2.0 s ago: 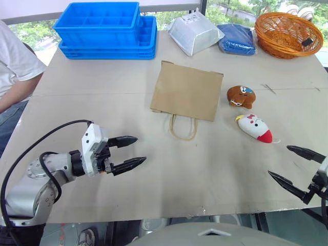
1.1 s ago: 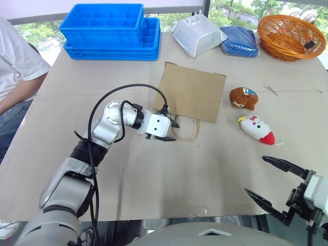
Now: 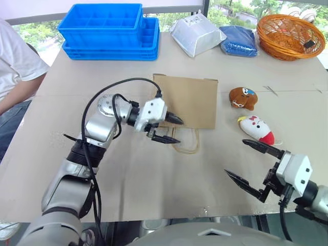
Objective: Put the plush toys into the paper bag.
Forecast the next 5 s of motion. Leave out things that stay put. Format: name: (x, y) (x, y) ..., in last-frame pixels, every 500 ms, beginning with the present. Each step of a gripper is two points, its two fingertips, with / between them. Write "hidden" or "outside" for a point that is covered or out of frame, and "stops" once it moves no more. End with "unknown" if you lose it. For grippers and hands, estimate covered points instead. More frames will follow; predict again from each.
brown paper bag: (184, 103) (184, 103) (184, 103) (185, 103) (185, 102) (187, 98) (189, 97) (190, 95) (191, 97) (193, 100) (181, 92)
left gripper: (184, 123)/(181, 142) (181, 128)/(175, 145) (180, 125)/(172, 143) (180, 122)/(172, 139) (180, 117)/(173, 134) (184, 109)/(180, 125) (192, 104)/(190, 115) (201, 100)/(201, 104) (206, 85)/(207, 87) (204, 72)/(205, 73) (175, 38)/(177, 40)
right gripper: (242, 140)/(224, 169) (242, 144)/(224, 174) (243, 148)/(224, 177) (243, 149)/(224, 178) (243, 149)/(224, 178) (242, 147)/(225, 173) (242, 141)/(227, 162) (242, 136)/(229, 151) (227, 119)/(224, 124) (201, 118)/(200, 121) (194, 122)/(193, 126)

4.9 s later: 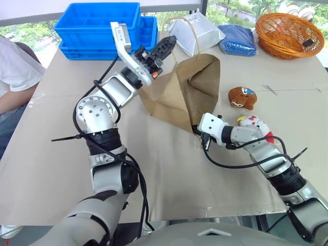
brown paper bag: (182, 93) (175, 91) (177, 97) (167, 114) (176, 115) (177, 111) (177, 108) (179, 107) (177, 108) stops
white and red plush toy: (256, 129) hidden (256, 129) (261, 111) (271, 51) (223, 109) (191, 110) (183, 105) (182, 105) (181, 105) hidden
brown plush toy: (243, 98) (243, 98) (243, 98) (243, 98) (243, 98) (243, 98) hidden (243, 98) (243, 98) (252, 82) (204, 100)
left gripper: (175, 36)/(176, 38) (177, 45)/(179, 48) (182, 37)/(184, 39) (179, 60)/(181, 63) (192, 66)/(194, 68) (192, 53)/(194, 55) (203, 74)/(204, 76) (197, 76)/(198, 78) (194, 74)/(195, 76) (193, 75)/(194, 77) (196, 71)/(197, 73)
right gripper: (193, 126)/(192, 129) (201, 107)/(196, 117) (257, 111)/(237, 136) (260, 110)/(249, 121) (261, 56)/(254, 63) (227, 104)/(225, 115) (195, 93)/(190, 117) (220, 85)/(214, 109) (240, 88)/(236, 102) (258, 74)/(255, 84) (204, 95)/(203, 104)

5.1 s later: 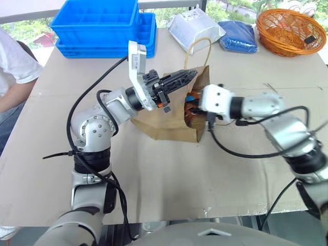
brown paper bag: (174, 107) (175, 107) (174, 106) (176, 103) (199, 88) (196, 95) (197, 97) (201, 96) (206, 90) (208, 88) (207, 93)
white and red plush toy: hidden (181, 105) (179, 103) (178, 98) (208, 95) (203, 98) (204, 99) (206, 99) hidden hidden hidden
brown plush toy: (192, 106) (186, 113) (186, 111) (188, 107) (189, 101) (188, 104) (189, 104) (192, 104) (196, 96) (197, 94) hidden
left gripper: (196, 70)/(197, 72) (192, 76)/(193, 78) (188, 70)/(189, 72) (186, 55)/(187, 58) (182, 38)/(183, 40) (181, 64)/(186, 68) (162, 92)/(166, 106) (173, 105)/(177, 124) (180, 99)/(188, 119) (189, 95)/(197, 104) (185, 100)/(187, 100)
right gripper: (190, 101)/(189, 110) (215, 104)/(208, 122) (242, 111)/(231, 116) (229, 104)/(228, 106) (242, 53)/(240, 56) (233, 74)/(227, 78) (243, 109)/(236, 121) (195, 122)/(194, 126) (180, 116)/(180, 120) (189, 126)/(187, 130) (214, 132)/(211, 139)

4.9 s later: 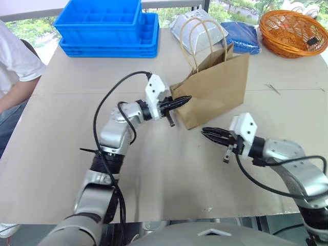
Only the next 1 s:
brown paper bag: (211, 87) (192, 116) (194, 120)
left gripper: (189, 96)/(192, 97) (167, 113)/(169, 115) (148, 110)/(153, 127)
right gripper: (202, 129)/(201, 132) (260, 144)/(249, 164) (275, 135)/(261, 164)

